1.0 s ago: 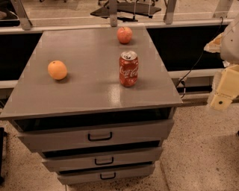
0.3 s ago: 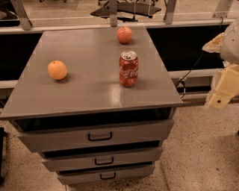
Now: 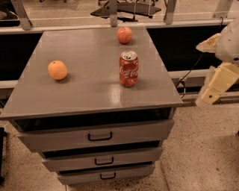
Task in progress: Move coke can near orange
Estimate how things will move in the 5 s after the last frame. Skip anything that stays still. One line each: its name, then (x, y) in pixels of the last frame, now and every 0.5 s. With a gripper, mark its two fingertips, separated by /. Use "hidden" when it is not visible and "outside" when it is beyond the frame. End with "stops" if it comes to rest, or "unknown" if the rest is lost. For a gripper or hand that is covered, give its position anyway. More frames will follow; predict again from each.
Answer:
red coke can: (129, 69) (129, 69) (129, 69) (128, 69) (127, 68) (126, 67) (129, 61) (134, 51) (131, 46) (111, 43) (96, 46)
robot gripper: (200, 104)/(196, 47) (176, 94)/(178, 47) (157, 88)/(160, 48) (143, 85)/(147, 49) (134, 81)/(138, 53) (124, 76)/(130, 57) (124, 69)/(129, 52) (129, 59)/(133, 44) (125, 54)/(130, 39) (106, 51)/(111, 37) (92, 54)/(97, 40)

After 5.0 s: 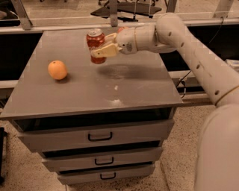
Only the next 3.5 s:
red coke can: (96, 46) (82, 54) (74, 58) (72, 58) (72, 58) (73, 58) stops
robot gripper: (92, 54)/(97, 40) (79, 60)/(83, 48) (70, 64)/(75, 53) (67, 64)/(73, 53) (67, 65)/(73, 53) (73, 66)/(80, 50) (78, 68)/(87, 47) (81, 70)/(92, 44)

